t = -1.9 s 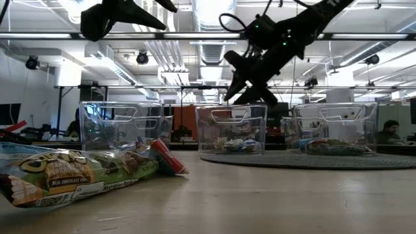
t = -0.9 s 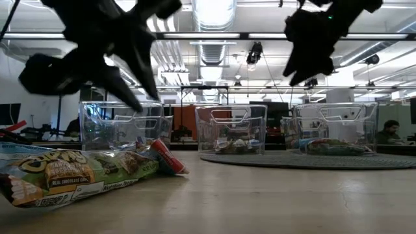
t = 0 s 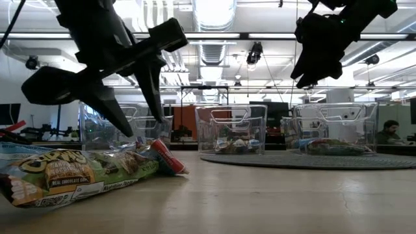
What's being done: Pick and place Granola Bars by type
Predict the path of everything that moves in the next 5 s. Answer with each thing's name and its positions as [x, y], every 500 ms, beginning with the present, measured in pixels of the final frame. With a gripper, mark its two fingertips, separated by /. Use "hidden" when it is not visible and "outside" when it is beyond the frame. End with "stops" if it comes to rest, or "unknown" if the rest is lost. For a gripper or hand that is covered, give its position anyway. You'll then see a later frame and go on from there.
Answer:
red and blue granola bar: [157, 158] [157, 158] [154, 156] [151, 154] [158, 140] [205, 82] [231, 51] [238, 47] [247, 43] [254, 39] [260, 35]
robot's left gripper: [135, 133]/[158, 122] [135, 145]/[162, 133] [141, 162]/[167, 151] [143, 159]/[168, 149] [161, 150]/[170, 146] [193, 80]/[196, 77] [222, 51]/[224, 48] [231, 44]/[233, 42] [237, 47]/[239, 44] [244, 40]/[246, 36] [250, 33]/[251, 29]
robot's right gripper: [292, 79]/[297, 88] [290, 78]/[295, 86] [290, 78]/[295, 87] [290, 77]/[296, 87] [299, 68]/[304, 82] [272, 38]/[278, 61] [263, 27]/[267, 52] [261, 17]/[263, 42] [259, 6]/[261, 32] [259, 16]/[262, 41] [259, 21]/[263, 45]

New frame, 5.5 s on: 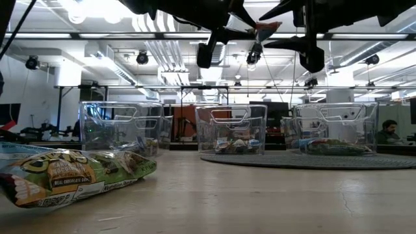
red and blue granola bar: [266, 30] [265, 30] [276, 39] [314, 69] [327, 95] [334, 120] [339, 140] stops
robot's left gripper: [256, 32]/[257, 28] [257, 31]/[258, 27] [253, 41]/[261, 26] [222, 61]/[233, 48] [199, 75]/[210, 63] [173, 86]/[183, 74] [163, 80]/[174, 63] [147, 64]/[159, 42] [80, 88]/[88, 66] [29, 127]/[30, 109] [7, 128]/outside
robot's right gripper: [258, 23]/[263, 46] [260, 29]/[262, 41] [260, 36]/[261, 41] [298, 68]/[301, 71] [329, 105]/[332, 106] [319, 108]/[331, 113] [294, 50]/[301, 66] [314, 20]/[316, 47] outside/[274, 32] [215, 26]/[234, 61] [137, 57]/[173, 92]

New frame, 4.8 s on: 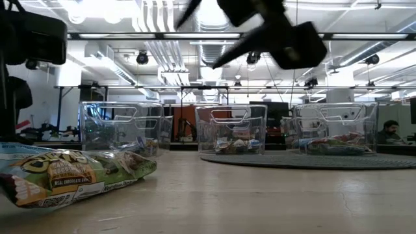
green Chewy granola bar: [75, 177] [75, 177] [75, 177] [76, 176] [75, 178] [85, 177] [129, 146] [181, 107] [227, 84] [240, 118] [239, 137]
robot's left gripper: [6, 128]/outside outside [4, 112]/outside [10, 110]/[7, 89] [19, 108]/[19, 87] [21, 108]/[21, 87] [18, 119]/[19, 100] [17, 119]/[18, 100] [25, 117]/[28, 98] [34, 113]/[41, 93] [32, 113]/[42, 92]
robot's right gripper: [187, 36]/[216, 68] [114, 94]/[159, 124] [88, 84]/[161, 125] [115, 137]/[179, 161] [108, 132]/[170, 159] [120, 178]/[174, 192] [152, 193]/[180, 197] [177, 99]/[183, 102] [215, 76]/[219, 77] [236, 112]/[239, 112] [233, 109]/[245, 107]

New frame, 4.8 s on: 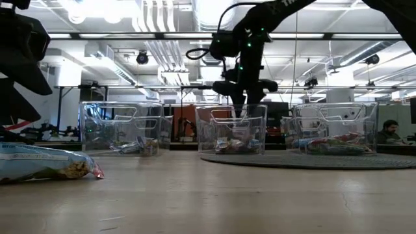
green Chewy granola bar: [240, 133] [238, 142] stops
light blue and red granola bar: [34, 162] [34, 162] [34, 162] [33, 162] [48, 140] [94, 73] [129, 51] [142, 51] [143, 54] [142, 60] [163, 66]
robot's left gripper: [34, 113]/[43, 92] [4, 120]/[13, 97] [10, 142]/[8, 125] outside outside [92, 71]/[92, 71] [133, 55]/[133, 54] [151, 58]/[151, 57] [153, 56]/[153, 55] [137, 72]/[137, 71] [137, 71]/[137, 64]
robot's right gripper: [238, 117]/[246, 116] [217, 78]/[231, 79] [218, 54]/[235, 60] [228, 41]/[248, 50] [233, 34]/[255, 48] [171, 0]/[188, 33] [173, 4]/[190, 38] [168, 9]/[185, 41] [172, 32]/[181, 46] [182, 50]/[182, 50] [185, 53]/[185, 53]

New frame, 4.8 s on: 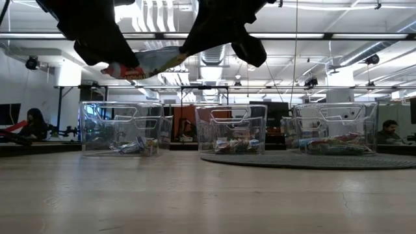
light blue and red granola bar: [146, 64] [197, 70] [282, 68] [297, 90] [311, 112] [323, 131] [320, 135] stops
robot's left gripper: [137, 67]/[137, 64] [115, 83]/[111, 75] [90, 104]/[87, 98] [85, 110]/[86, 104] [84, 110]/[89, 102] [85, 110]/[91, 101] [98, 103]/[106, 95] [155, 92]/[161, 77] [156, 17]/outside outside [126, 5]/outside
robot's right gripper: [185, 53]/[185, 53] [219, 56]/[219, 56] [295, 50]/[295, 50] [324, 71]/[325, 71] [329, 104]/[329, 104] [331, 113]/[333, 113] [285, 83]/[295, 85] [271, 33]/[277, 42] [291, 25]/[294, 39] [312, 18]/[312, 33] [311, 20]/[311, 35]

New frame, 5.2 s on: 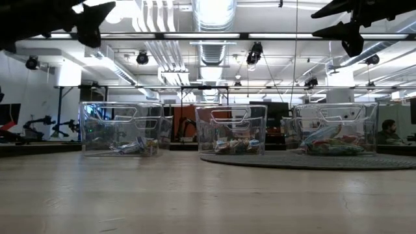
robot's left gripper: [120, 7]/outside [112, 29]/[104, 13] [107, 60]/[99, 49] [105, 65]/[98, 54] [104, 73]/[95, 62] stops
robot's right gripper: [311, 20]/[311, 35] [311, 20]/[311, 35] [311, 20]/[311, 35] [311, 20]/[311, 35] [311, 21]/[311, 35] [325, 8]/[322, 24] [340, 11]/[326, 23] [357, 12]/[340, 20] [362, 38]/[342, 46] [360, 45]/[341, 53] [360, 45]/[341, 53]

